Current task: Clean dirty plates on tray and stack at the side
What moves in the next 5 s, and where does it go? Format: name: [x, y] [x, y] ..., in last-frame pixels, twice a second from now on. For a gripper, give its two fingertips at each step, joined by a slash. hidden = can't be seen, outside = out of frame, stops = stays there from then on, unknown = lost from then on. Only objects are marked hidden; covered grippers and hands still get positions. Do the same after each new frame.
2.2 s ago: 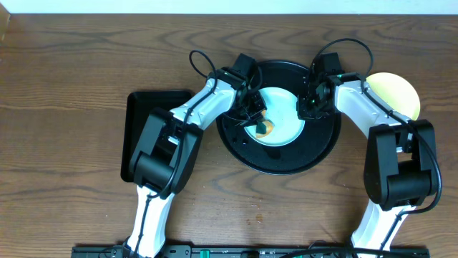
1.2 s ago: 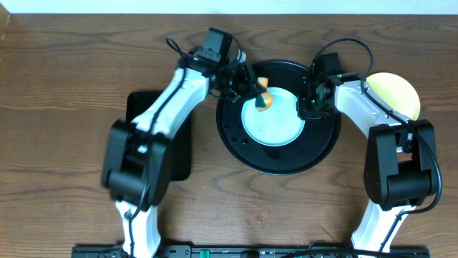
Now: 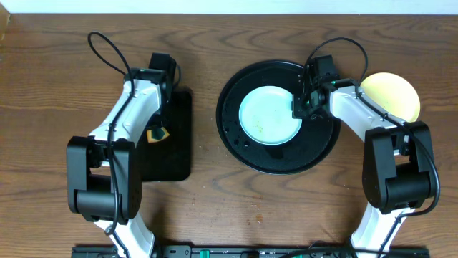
pale mint plate: [270, 115] [278, 104] [275, 97] [272, 90] [276, 92] [281, 102] [272, 120] stops
robot's left gripper: [150, 124]/[154, 124] [138, 130]/[165, 123] [137, 130]/[165, 123] [137, 130]/[166, 123] [137, 130]/[166, 123] [137, 130]/[166, 123] [145, 125]/[175, 117] [153, 142]/[176, 135] [156, 141]/[164, 139] [142, 139]/[163, 132] [144, 135]/[168, 126]
robot's right gripper: [299, 111]/[299, 111] [309, 95]/[309, 95] [318, 86]/[318, 86] [295, 90]/[295, 90] [294, 90]/[294, 90] [315, 89]/[315, 89] [299, 110]/[299, 110] [297, 113]/[297, 113] [297, 113]/[297, 113] [293, 110]/[301, 109] [297, 113]/[297, 113]

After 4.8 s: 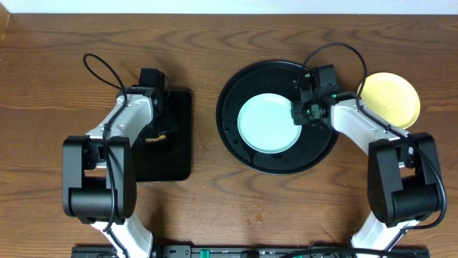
green and yellow sponge: [155, 130] [155, 130] [156, 129] [157, 128] [158, 126] [152, 114] [147, 116] [153, 125] stops
robot's left gripper: [144, 136]/[166, 129] [142, 128]/[167, 120] [150, 121]/[157, 119] [144, 130]/[161, 124] [155, 126]/[158, 125] [141, 104]/[143, 103] [142, 108]/[144, 107] [149, 118]/[150, 118] stops
robot's right gripper: [295, 113]/[300, 112] [297, 113]/[297, 113] [296, 113]/[298, 113] [296, 113]/[299, 113] [292, 114]/[302, 113] [283, 115]/[305, 112] [294, 113]/[297, 112] [292, 118]/[295, 118] [290, 104]/[297, 102] [286, 107]/[286, 107] [299, 113]/[306, 114]

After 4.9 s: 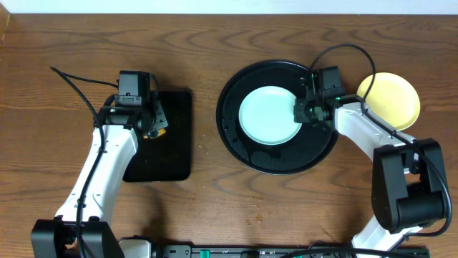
green and yellow sponge: [153, 125] [157, 120] [167, 115] [207, 107] [247, 99] [264, 99] [275, 101] [282, 104] [285, 109] [285, 111] [280, 112]
robot's left gripper: [149, 119]/[150, 119] [149, 117]/[150, 117] [167, 93]/[169, 93] [222, 93]/[223, 93] [251, 93]/[253, 93] [261, 91]/[263, 91] [279, 94]/[281, 94] [284, 101]/[286, 101] [285, 105]/[286, 105] [287, 111]/[288, 111] [282, 111]/[284, 111]

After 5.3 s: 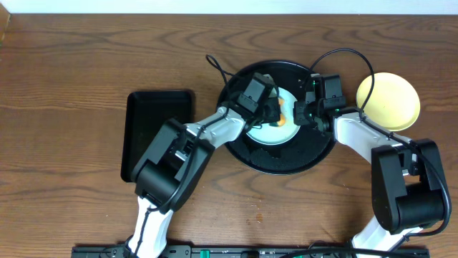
green and yellow sponge: [278, 112] [258, 105] [263, 113] [260, 112] [264, 103] [287, 104] [285, 110] [257, 110] [198, 111] [156, 126] [154, 128]
pale mint plate: [270, 115] [270, 115] [270, 115] [270, 115] [270, 115] [270, 115] [270, 115] [270, 115] [270, 115] [279, 108] [291, 95]
robot's left gripper: [274, 109]/[275, 109] [255, 99]/[257, 99] [267, 104]/[268, 104] [256, 111]/[257, 111] [260, 91]/[261, 90] [285, 103]/[287, 103] [291, 108]/[292, 108] [258, 106]/[259, 106] [183, 110]/[185, 109] [149, 122]/[150, 122] [149, 123]/[150, 123]
robot's right gripper: [299, 108]/[299, 108] [299, 108]/[299, 108] [299, 108]/[299, 108] [299, 108]/[299, 108] [299, 108]/[299, 108] [299, 108]/[299, 108] [299, 108]/[299, 108] [298, 108]/[299, 108] [296, 109]/[301, 109] [304, 97]/[304, 97] [307, 79]/[307, 79]

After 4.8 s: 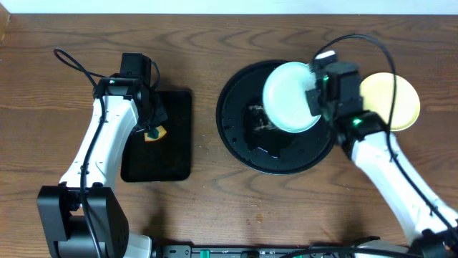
green and yellow sponge: [154, 128] [154, 128] [154, 129] [158, 132] [164, 135] stops
pale mint plate: [293, 97] [287, 92] [285, 95] [318, 96] [365, 84] [375, 92] [385, 100] stops
robot's left gripper: [149, 123]/[150, 123] [149, 124]/[150, 123] [149, 123]/[150, 123] [144, 126]/[155, 122] [135, 129]/[163, 119] stops
robot's right gripper: [321, 82]/[321, 82] [294, 79]/[294, 79] [300, 81]/[300, 81] [333, 81]/[333, 81] [431, 81]/[431, 81] [418, 97]/[430, 104] [378, 83]/[395, 86] [314, 88]/[343, 81] [311, 88]/[340, 81] [309, 86]/[344, 67] [349, 126]/[412, 102]

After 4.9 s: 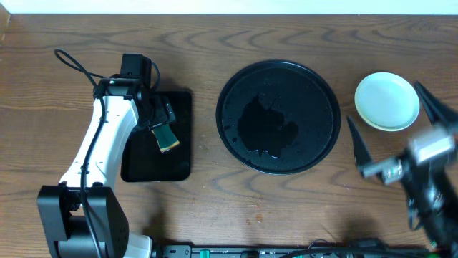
robot's left gripper: [134, 130]/[165, 119] [134, 130]/[165, 119] [134, 130]/[165, 119] [134, 130]/[165, 119] [134, 130]/[165, 119] [125, 121]/[159, 109] [106, 168]/[143, 153] [106, 142]/[139, 133] [122, 142]/[152, 136] [130, 149]/[163, 145] [131, 147]/[165, 146]
robot's right gripper: [347, 114]/[409, 84] [341, 142]/[393, 133] [333, 143]/[377, 137] [337, 148]/[378, 144] stops

